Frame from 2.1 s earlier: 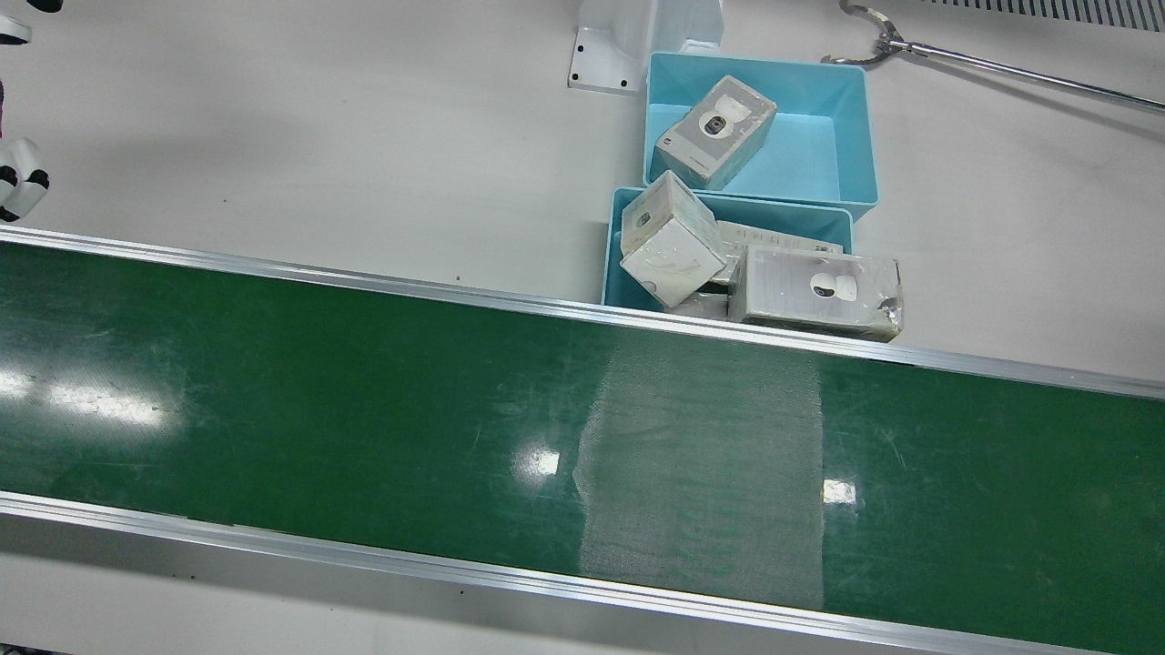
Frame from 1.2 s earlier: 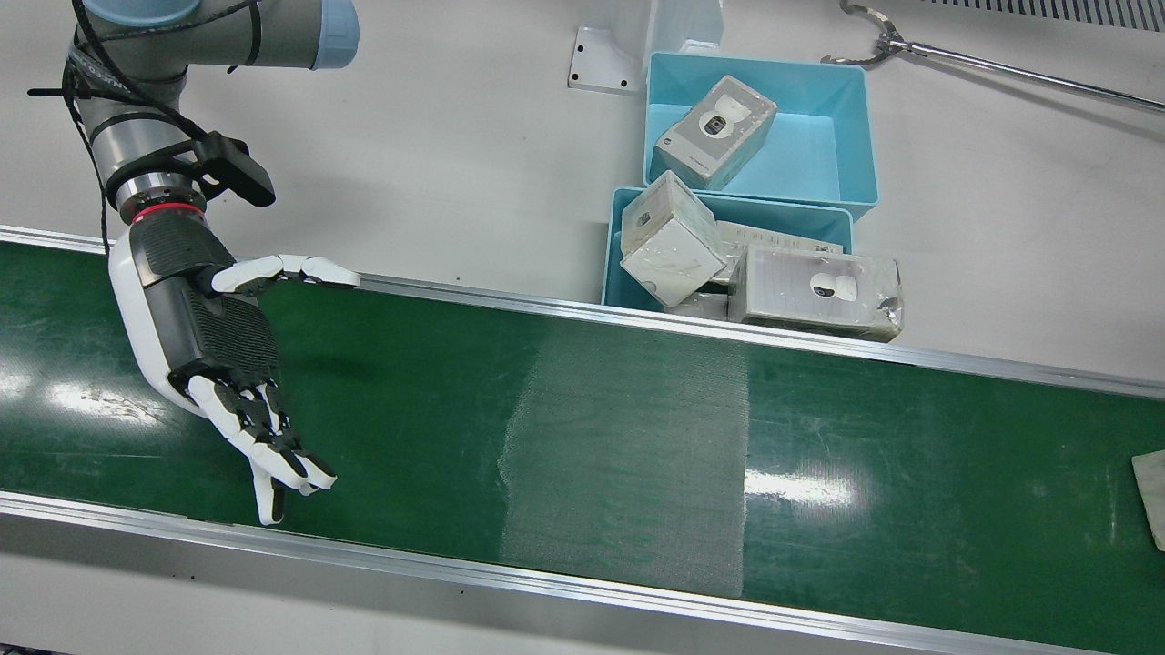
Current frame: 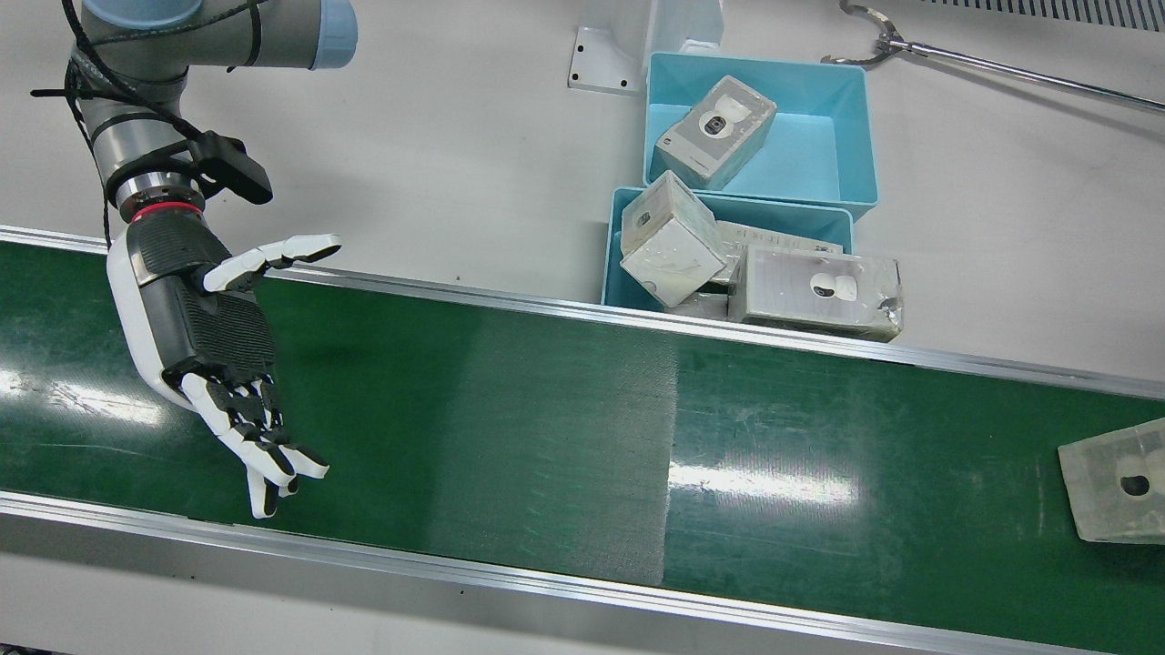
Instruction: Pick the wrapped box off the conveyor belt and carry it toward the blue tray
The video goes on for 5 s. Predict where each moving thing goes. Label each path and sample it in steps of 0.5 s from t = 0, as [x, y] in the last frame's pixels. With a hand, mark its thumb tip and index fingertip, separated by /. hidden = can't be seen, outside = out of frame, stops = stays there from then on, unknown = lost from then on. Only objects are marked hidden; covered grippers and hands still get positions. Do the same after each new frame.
plastic-wrapped white box: [1138, 480] [1127, 476] [1112, 470] [1089, 462] [1066, 454] [1037, 450] [1007, 445] [970, 439] [928, 434] [886, 428] [853, 423]
five-fingered robot hand: [339, 242]/[326, 471] [329, 233]/[314, 463] [320, 225]/[305, 454] [312, 220]/[299, 444] [303, 215]/[292, 434] [310, 217]/[300, 429] [319, 224]/[308, 428] [316, 231]/[300, 436] [299, 236]/[278, 446] [282, 240]/[255, 456] [267, 230]/[238, 450]

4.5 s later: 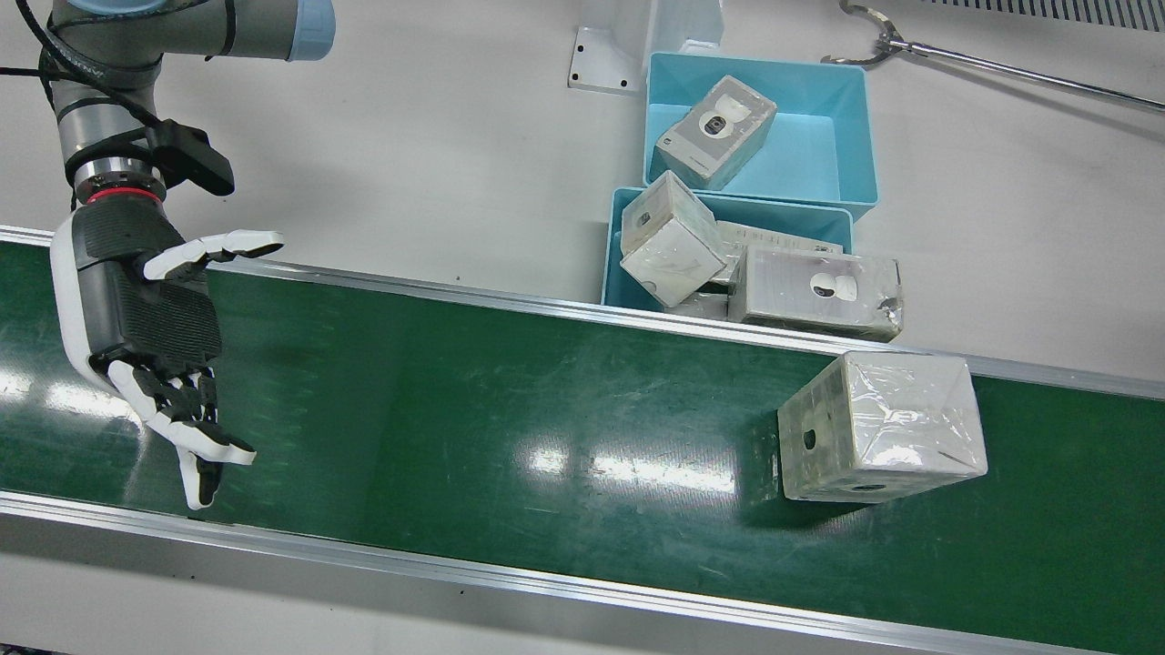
plastic-wrapped white box: [883, 428] [851, 423] [817, 418] [783, 413] [748, 408] [704, 402] [660, 396] [631, 392] [599, 388] [562, 383] [525, 379]
five-fingered robot hand: [280, 240]/[253, 457] [265, 229]/[237, 450] [256, 220]/[225, 438] [254, 217]/[220, 419] [251, 213]/[216, 399] [247, 209]/[217, 418] [242, 204]/[220, 439] [245, 207]/[216, 415] [257, 217]/[225, 402] [290, 242]/[264, 414] [323, 267]/[303, 427]

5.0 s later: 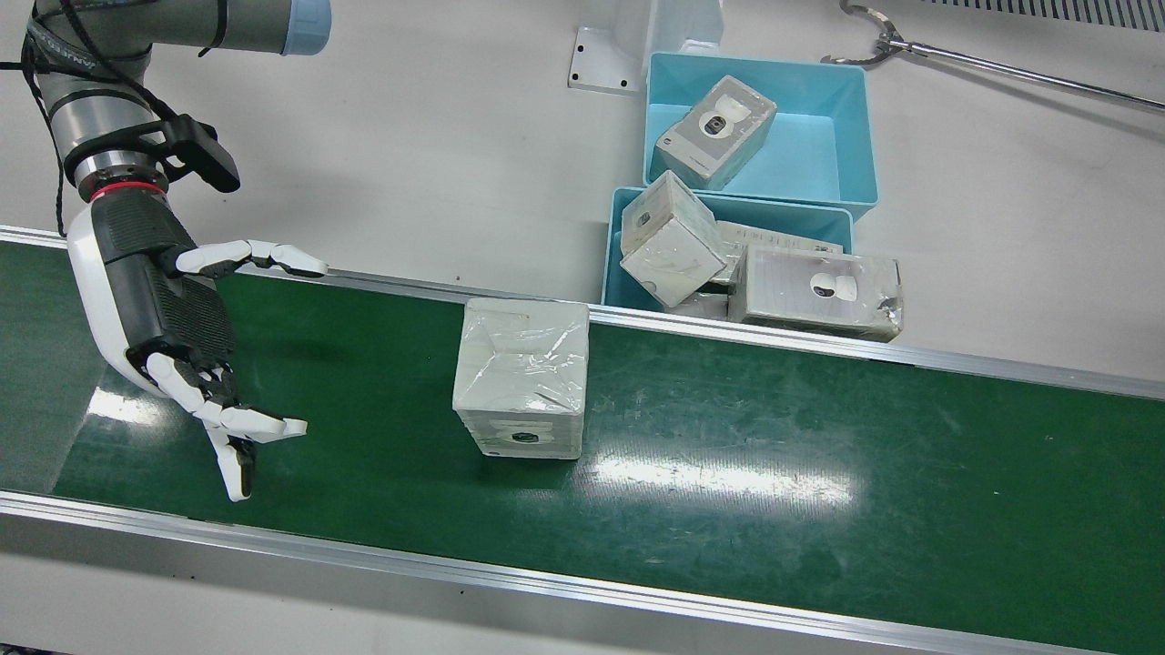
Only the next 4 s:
plastic-wrapped white box: [522, 378] [484, 373] [446, 368] [470, 320] [530, 248] [591, 175] [696, 130] [749, 112] [765, 109]
five-fingered robot hand: [326, 269]/[306, 428] [369, 270]/[356, 441] [412, 271]/[407, 454] [466, 231]/[467, 410] [526, 167]/[532, 332] [587, 103]/[597, 254] [684, 63]/[704, 197] [726, 52]/[774, 174] [743, 42]/[802, 195]

